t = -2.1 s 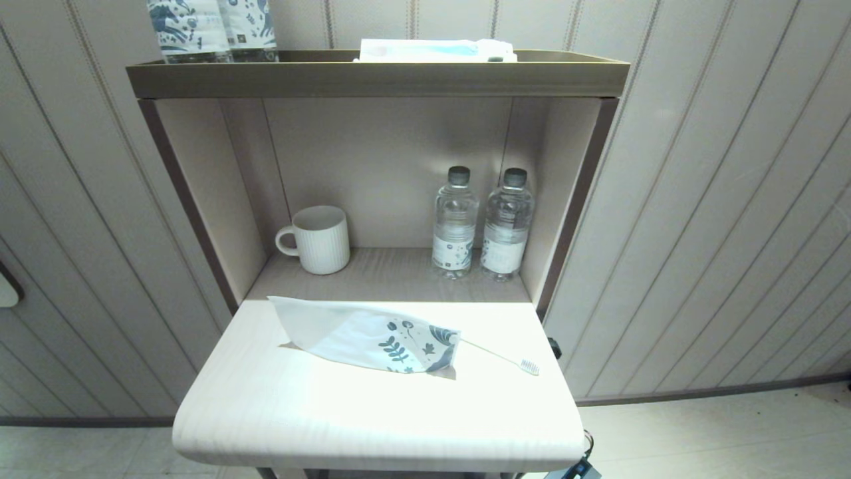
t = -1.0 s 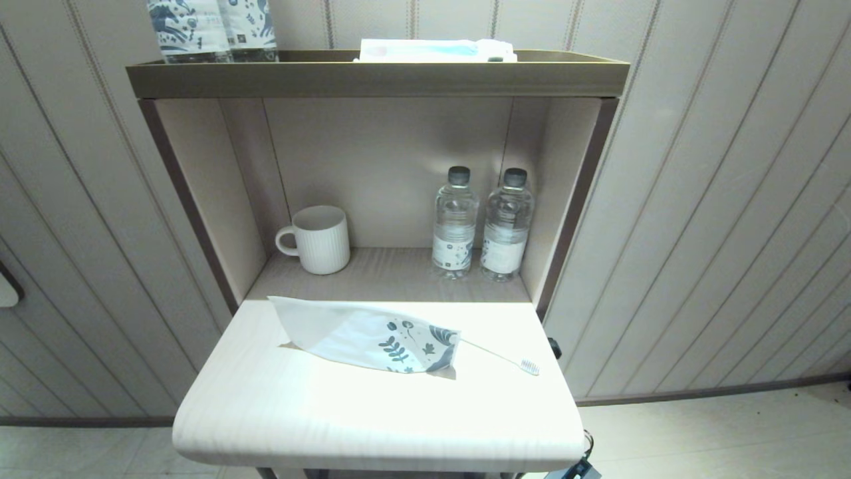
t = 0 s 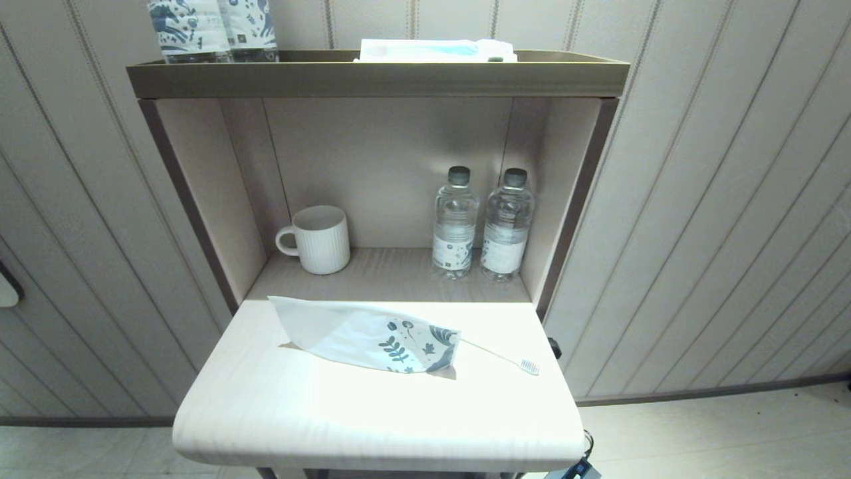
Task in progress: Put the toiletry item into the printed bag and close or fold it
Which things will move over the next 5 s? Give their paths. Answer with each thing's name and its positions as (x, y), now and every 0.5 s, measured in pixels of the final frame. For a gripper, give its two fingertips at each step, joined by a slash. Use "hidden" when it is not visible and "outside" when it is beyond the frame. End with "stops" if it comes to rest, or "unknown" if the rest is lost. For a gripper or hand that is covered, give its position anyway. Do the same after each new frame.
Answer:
robot's right gripper: outside outside (699, 398)/(700, 396) (582, 381)/(603, 340) (502, 396)/(524, 329) (449, 374)/(476, 312) (420, 360)/(450, 303) (412, 359)/(444, 303) (406, 365)/(438, 308) (403, 360)/(436, 304) (401, 345)/(424, 311)

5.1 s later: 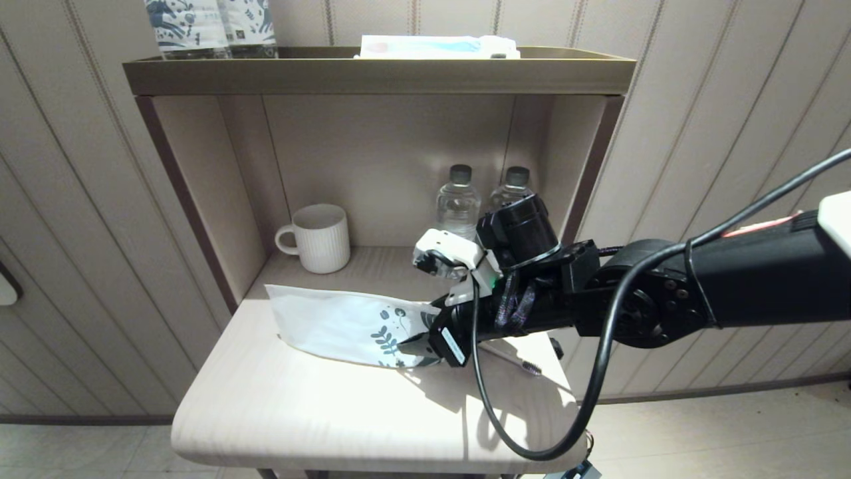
white pouch with blue leaf print: (359, 327) (359, 327) (360, 327) (361, 325) (364, 314) (374, 314) (389, 321) (404, 327) (380, 347) (366, 354) (340, 350)
robot's left gripper: outside outside outside outside outside outside outside outside (298, 164)/(298, 165) (357, 261)/(357, 263) (372, 254)/(372, 256)
robot's right gripper: (400, 347)/(425, 311) (396, 357)/(429, 310) (400, 346)/(425, 314) (397, 354)/(430, 310) (404, 341)/(422, 317) (412, 330)/(414, 328) (447, 315)/(448, 313) (505, 337)/(505, 334) (454, 340)/(455, 337) (446, 351)/(446, 348) (433, 354)/(433, 352)

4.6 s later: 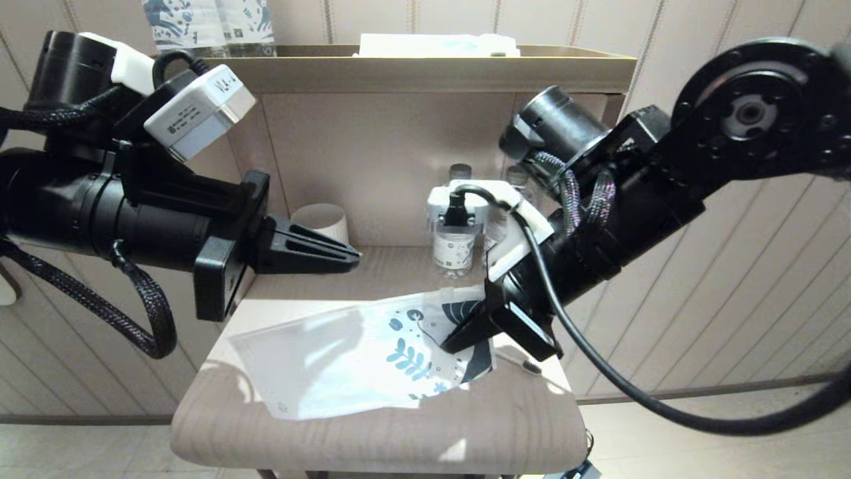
white pouch with blue leaf print: (364, 354) (334, 349) (321, 339) (310, 328) (315, 320) (322, 316) (332, 322) (314, 311) (302, 307) (300, 304) (304, 296)
robot's left gripper: (358, 260)/(358, 262) (373, 252)/(373, 254) (377, 229)/(370, 264) (385, 230)/(379, 275) (389, 233)/(386, 280) (385, 225)/(380, 274) (376, 216)/(369, 267) (381, 214)/(374, 256) (383, 212)/(375, 256) (382, 216)/(374, 267) (379, 214)/(370, 264)
robot's right gripper: (445, 351)/(445, 348) (428, 351)/(429, 348) (410, 343)/(410, 340) (401, 336)/(401, 334) (390, 339)/(391, 336) (385, 335)/(386, 333) (409, 339)/(409, 336) (380, 329)/(380, 326) (361, 330)/(362, 327) (360, 326)/(361, 324) (357, 318)/(358, 316)

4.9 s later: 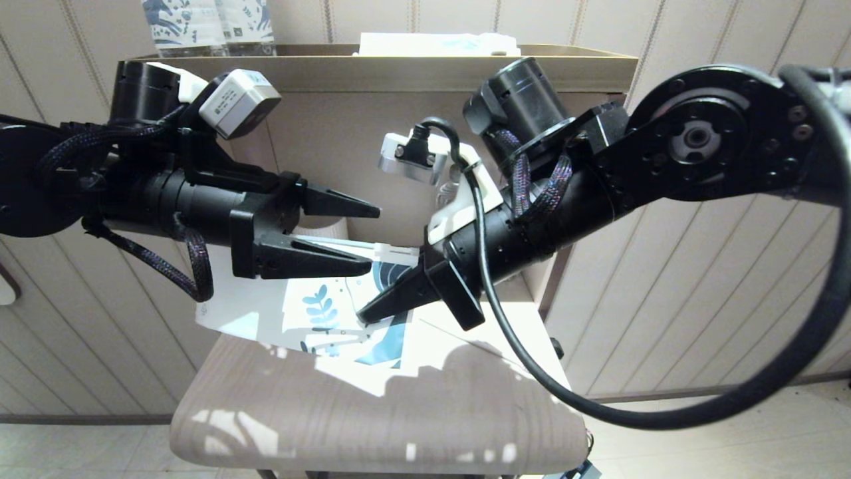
white pouch with blue leaf print: (304, 297) (302, 295) (301, 292) (323, 298) (348, 308) (354, 312) (342, 317) (330, 311) (315, 306) (307, 311) (305, 303)
robot's left gripper: (379, 212)/(370, 265) (380, 229)/(374, 258) (378, 241)/(378, 242) (365, 223)/(364, 224) (354, 208)/(354, 209) (363, 214)/(363, 215) (365, 216)/(364, 224) (364, 202)/(360, 234) (373, 207)/(368, 247) (370, 211)/(369, 255) (369, 215)/(368, 264)
robot's right gripper: (357, 319)/(358, 316) (355, 317)/(356, 314) (354, 313)/(355, 311) (375, 309)/(376, 306) (415, 322)/(416, 320) (424, 316)/(425, 313) (410, 321)/(411, 318) (393, 314)/(394, 311) (377, 323)/(378, 320) (371, 319)/(372, 316) (370, 316)/(372, 313)

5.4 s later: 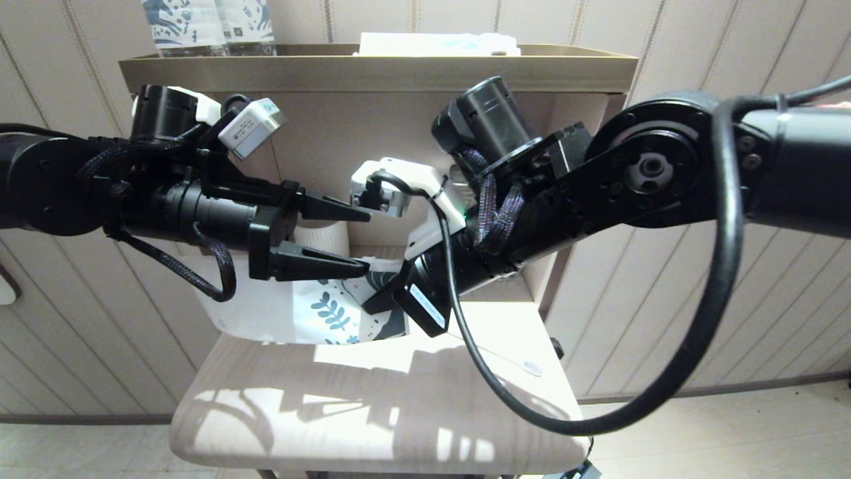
white pouch with blue leaf print: (303, 298) (305, 296) (305, 294) (304, 292) (310, 288) (320, 289) (322, 297) (316, 295) (311, 295) (292, 300) (285, 297)
robot's left gripper: (370, 217)/(368, 268) (371, 219)/(369, 271) (372, 221)/(370, 272) (371, 233)/(370, 256) (373, 246)/(373, 247) (360, 228)/(360, 229) (351, 222)/(350, 223) (351, 212)/(347, 230) (363, 212)/(356, 245) (368, 210)/(361, 247) (363, 214)/(357, 254)
robot's right gripper: (363, 309)/(365, 306) (364, 308)/(365, 306) (363, 303)/(364, 301) (361, 300)/(363, 298) (362, 300)/(363, 297) (366, 305)/(368, 303) (372, 311)/(374, 308) (369, 312)/(370, 309) (361, 310)/(363, 307) (342, 319)/(343, 316) (342, 315)/(344, 312)

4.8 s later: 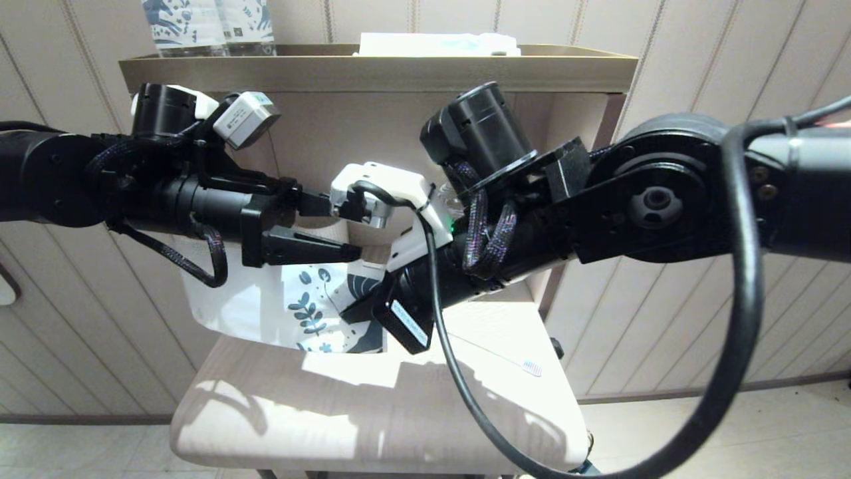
white pouch with blue leaf print: (286, 297) (285, 297) (284, 296) (283, 296) (281, 299) (279, 302) (274, 300) (264, 296) (259, 293) stops
robot's left gripper: (365, 212)/(358, 252) (359, 214)/(358, 258) (355, 214)/(353, 263) (354, 220)/(344, 265) (359, 223)/(349, 268) (359, 224)/(349, 271) (359, 225)/(347, 276) (361, 226)/(349, 277) (363, 226)/(348, 278) (361, 234)/(354, 262) (360, 244)/(360, 246)
robot's right gripper: (341, 317)/(342, 314) (343, 313)/(344, 310) (341, 314)/(343, 312) (338, 315)/(340, 312) (341, 320)/(343, 317) (342, 319)/(343, 316) (341, 313)/(343, 311) (339, 307)/(340, 304) (339, 299)/(340, 297) (338, 300)/(340, 298) (340, 293)/(342, 290)

